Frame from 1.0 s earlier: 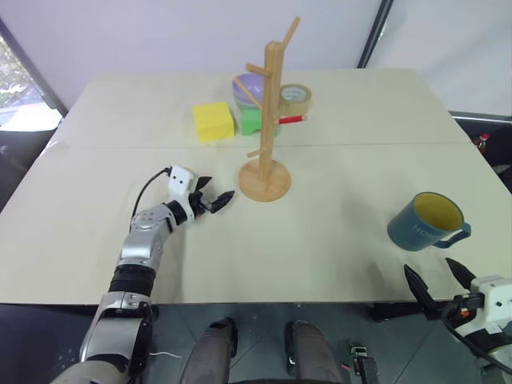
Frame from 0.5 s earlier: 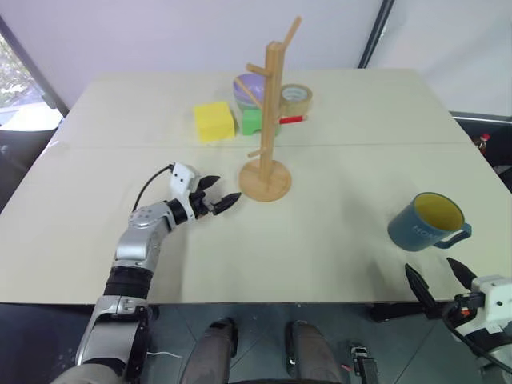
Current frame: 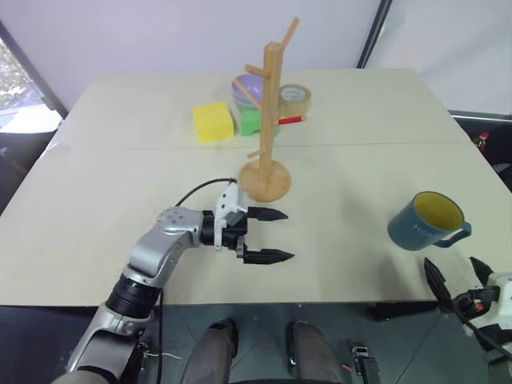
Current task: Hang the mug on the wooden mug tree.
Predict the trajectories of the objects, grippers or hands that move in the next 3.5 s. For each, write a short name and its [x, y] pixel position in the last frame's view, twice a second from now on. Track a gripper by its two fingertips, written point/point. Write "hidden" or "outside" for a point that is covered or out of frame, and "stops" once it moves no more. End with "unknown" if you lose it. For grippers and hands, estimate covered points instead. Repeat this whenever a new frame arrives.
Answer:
blue mug with yellow interior: [428, 222] [428, 222] [426, 220] [394, 216] [314, 146] [295, 146] [282, 147] [287, 146]
left gripper: [289, 217]/[295, 255] [295, 222]/[299, 262] [294, 220]/[299, 261] [264, 198]/[275, 232] [223, 164]/[239, 193] [213, 168]/[232, 195] [210, 165]/[230, 192] [198, 158]/[221, 181]
right gripper: [425, 257]/[470, 257] [442, 245]/[487, 250] [444, 234]/[463, 230] [419, 213]/[426, 208] [330, 123]/[334, 118] [306, 122]/[308, 117] [289, 122]/[292, 115] [330, 119]/[350, 91]

